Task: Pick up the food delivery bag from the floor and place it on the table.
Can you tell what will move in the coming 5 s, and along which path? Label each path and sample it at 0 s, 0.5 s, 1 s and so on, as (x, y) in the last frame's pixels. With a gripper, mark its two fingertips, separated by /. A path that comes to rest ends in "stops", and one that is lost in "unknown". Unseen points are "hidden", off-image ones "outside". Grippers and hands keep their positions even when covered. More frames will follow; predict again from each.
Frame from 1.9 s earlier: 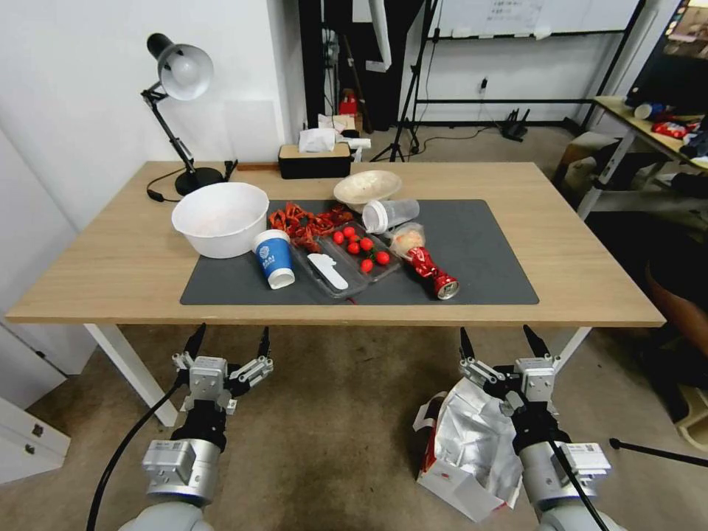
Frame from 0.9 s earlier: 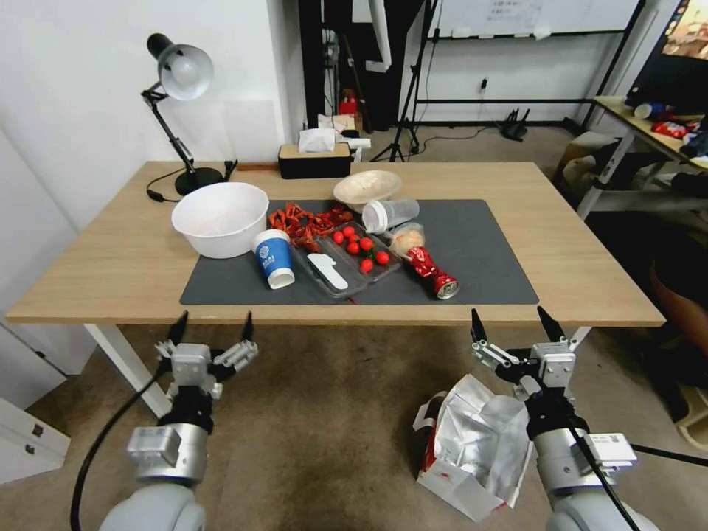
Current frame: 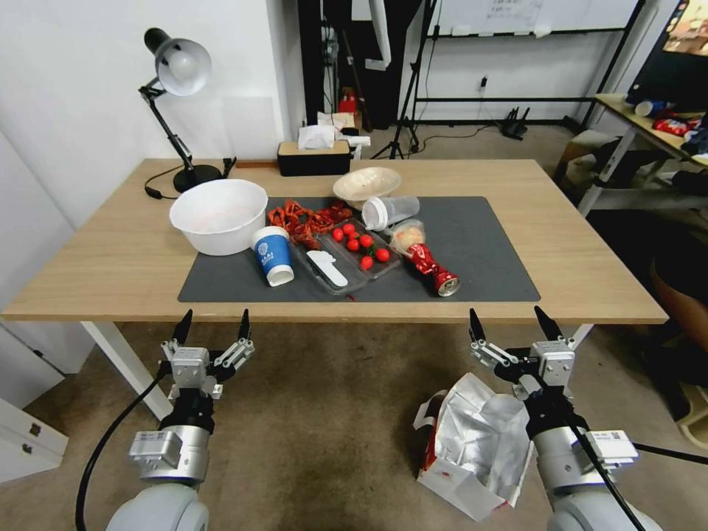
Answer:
red and white delivery bag: (473, 448) (475, 446) (476, 443) (477, 441) (479, 438) (480, 436) (481, 434) (482, 431) (485, 428) (487, 425) (491, 421)

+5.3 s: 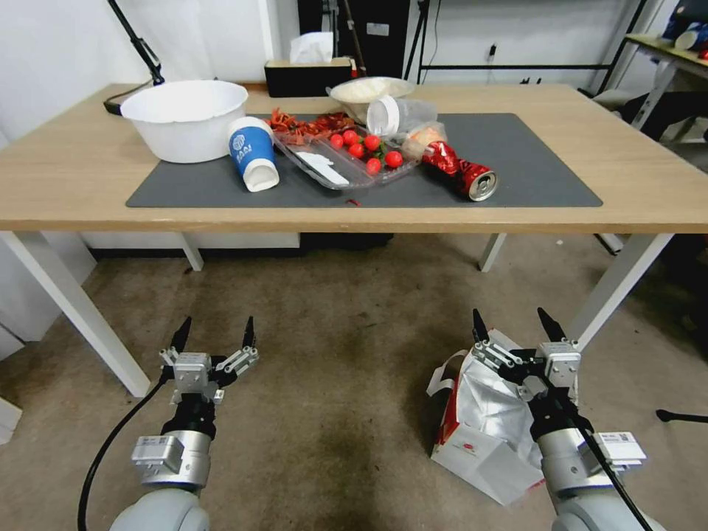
red and white delivery bag: (493, 419) (500, 415) (504, 412) (509, 409) (513, 405) (517, 401) (519, 398) (520, 397) (520, 397) (518, 397) (507, 397)
robot's left gripper: (192, 318)/(252, 318) (191, 318)/(251, 318) (193, 318)/(253, 319) (194, 319)/(254, 319) (195, 320)/(254, 321) (194, 320)/(253, 321) (193, 321)/(252, 321) (194, 314)/(254, 315) (203, 313)/(262, 315) stops
robot's right gripper: (539, 310)/(477, 311) (538, 310)/(475, 311) (537, 312)/(475, 313) (538, 312)/(476, 313) (540, 313)/(478, 314) (540, 314)/(478, 315) (541, 314)/(479, 315) (630, 339)/(560, 324) (657, 403)/(595, 378) (616, 397)/(577, 381) (602, 398)/(591, 393)

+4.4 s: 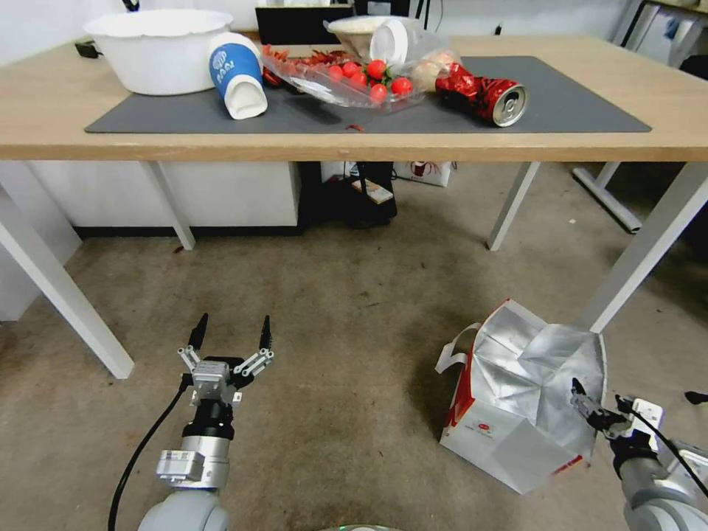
red and white delivery bag: (520, 397) (509, 397) (498, 396) (474, 401) (440, 421) (444, 433) (425, 437) (423, 435) (424, 433) stops
robot's left gripper: (209, 314)/(268, 317) (206, 313)/(266, 316) (205, 312)/(265, 315) (194, 303)/(255, 306) (185, 296)/(248, 300) (182, 294)/(246, 297) (183, 294)/(247, 299) (182, 295)/(246, 300) (186, 299)/(249, 305) stops
robot's right gripper: (620, 398)/(576, 380) (605, 398)/(589, 391) (596, 396)/(596, 396) (510, 328)/(510, 328) (466, 338)/(466, 338) (449, 326)/(449, 326) (437, 327)/(437, 328) (435, 330)/(435, 330) (432, 328)/(432, 328) stops

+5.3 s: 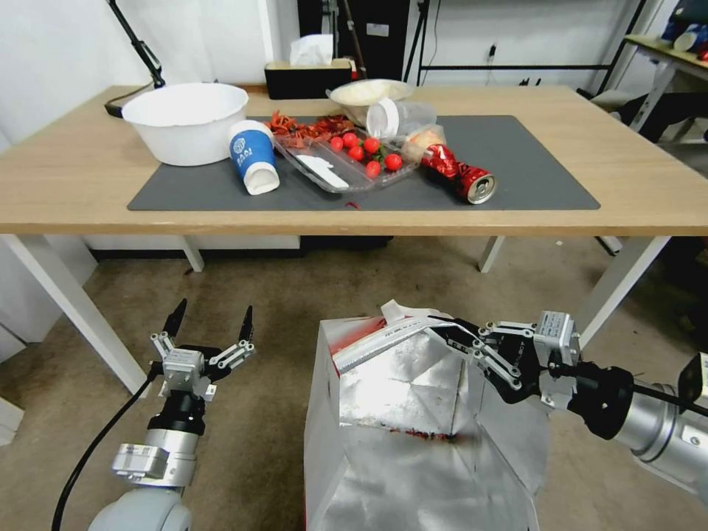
robot's right gripper: (431, 322)/(431, 323) (432, 321)/(432, 321) (432, 318)/(432, 319) (431, 316)/(431, 316) (433, 315)/(432, 315) (432, 316)/(432, 316) (432, 314)/(432, 314) (432, 313)/(432, 313) stops

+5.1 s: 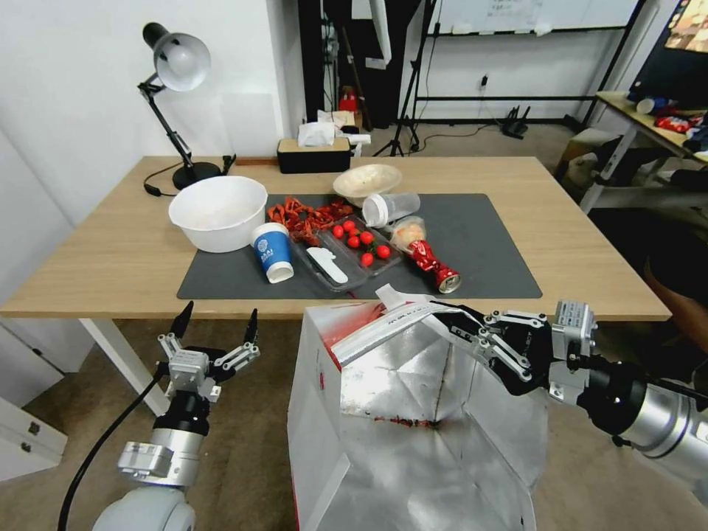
red and white delivery bag: (413, 421) (422, 373) (496, 228) (542, 150) (543, 160) (544, 170) (539, 174) (527, 172) (508, 171) (499, 174) (499, 174)
robot's right gripper: (433, 308)/(433, 308) (448, 276)/(448, 276) (639, 62)/(638, 62) outside outside (653, 156)/(653, 156) (640, 168)/(640, 168) (646, 166)/(635, 148) (679, 144)/(652, 119) (614, 240)/(553, 239) (595, 287)/(536, 286)

